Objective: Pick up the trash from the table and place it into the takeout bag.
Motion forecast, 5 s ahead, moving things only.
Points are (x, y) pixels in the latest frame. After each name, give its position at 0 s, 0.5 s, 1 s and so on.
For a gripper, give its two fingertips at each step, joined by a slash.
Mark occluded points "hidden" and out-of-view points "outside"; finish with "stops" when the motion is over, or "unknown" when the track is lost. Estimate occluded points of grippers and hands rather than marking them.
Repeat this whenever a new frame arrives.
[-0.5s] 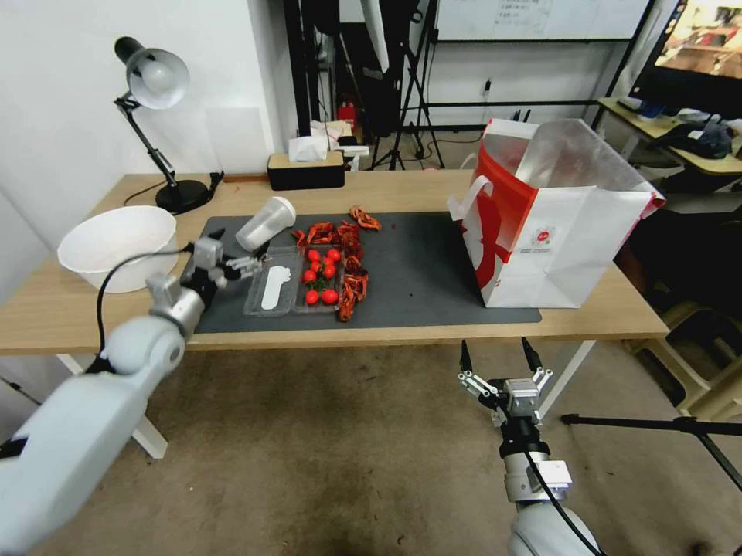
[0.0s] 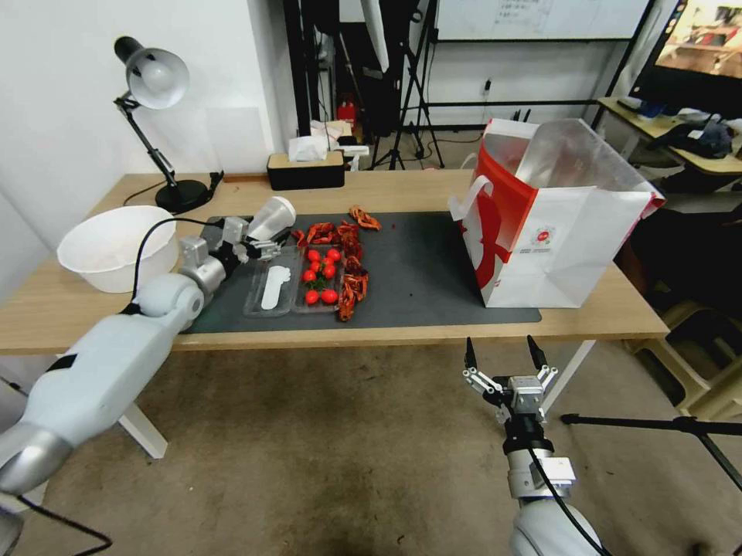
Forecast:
translucent plastic cup: (267, 222) (267, 222) (267, 222) (297, 194) (354, 137) (426, 89) (554, 82) hidden hidden hidden hidden
robot's left gripper: (255, 216)/(289, 230) (253, 213)/(285, 230) (250, 221)/(274, 237) (259, 225)/(271, 233) (280, 186)/(285, 189) (442, 86)/(444, 87) (545, 94)/(547, 95) (574, 132)/(577, 135) (553, 130)/(580, 152) (534, 96)/(580, 128) (383, 87)/(427, 107)

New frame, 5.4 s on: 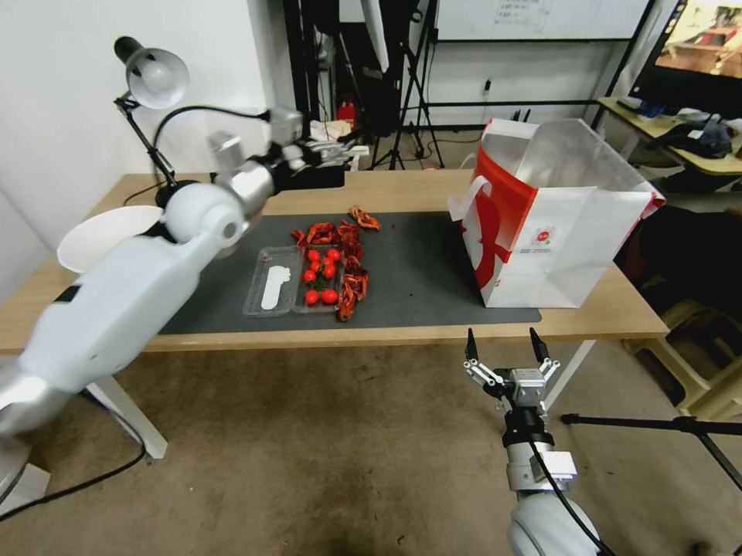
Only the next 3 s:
robot's left gripper: (309, 116)/(353, 132) (234, 154)/(283, 169) (206, 202)/(257, 214) (171, 244)/(225, 251) (158, 296)/(214, 300) (150, 319)/(208, 321) (151, 329)/(209, 332)
robot's right gripper: (530, 328)/(471, 329) (526, 331)/(467, 333) (526, 335)/(467, 337) (524, 337)/(466, 339) (519, 341)/(462, 344) stops

